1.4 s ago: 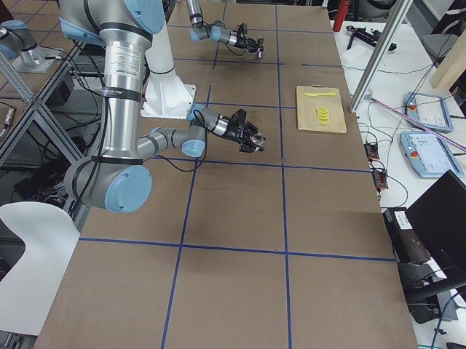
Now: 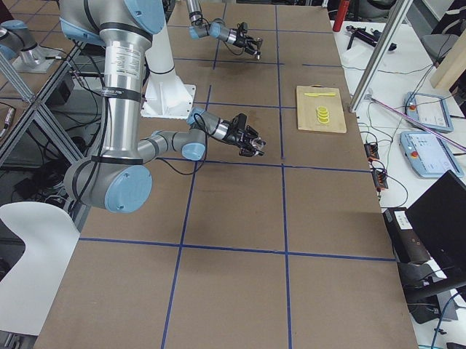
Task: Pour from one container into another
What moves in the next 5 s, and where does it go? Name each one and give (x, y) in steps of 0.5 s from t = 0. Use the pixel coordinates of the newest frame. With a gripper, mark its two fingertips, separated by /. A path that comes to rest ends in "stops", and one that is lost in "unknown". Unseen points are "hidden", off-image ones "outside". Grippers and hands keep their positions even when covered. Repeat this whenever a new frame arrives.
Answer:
small clear glass cup: (258, 145) (254, 151) (249, 156) (244, 159) (241, 161) (242, 163) stops
robot's left gripper: (260, 48)/(260, 56) (255, 46)/(255, 55) (250, 43)/(248, 51) (247, 40)/(244, 48) (247, 40)/(243, 47) (247, 40)/(243, 47) (247, 39)/(243, 47) (247, 39)/(243, 46) (247, 39)/(243, 46) stops
robot's right gripper: (265, 145)/(264, 154) (265, 149)/(264, 158) (260, 155)/(258, 164) (252, 160)/(250, 169) (249, 161)/(248, 170) (249, 164)/(248, 173) (248, 160)/(245, 176) (247, 150)/(245, 166) (244, 150)/(242, 167) (238, 148)/(236, 164) (238, 145)/(236, 160)

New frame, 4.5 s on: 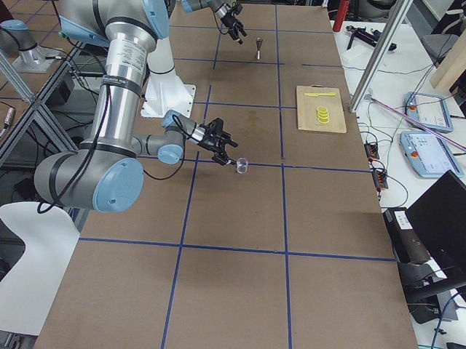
robot's left gripper: (246, 39)/(242, 46) (247, 36)/(243, 42) (253, 26)/(248, 33) (262, 8)/(255, 15) outside/(262, 4) outside outside stops
robot's right gripper: (238, 148)/(236, 164) (238, 145)/(236, 160) (241, 153)/(242, 169) (244, 161)/(250, 178) (246, 177)/(254, 199) (243, 194)/(249, 220) (242, 211)/(246, 238) (238, 223)/(239, 251) (240, 237)/(240, 266) (253, 232)/(253, 260) (255, 229)/(255, 256)

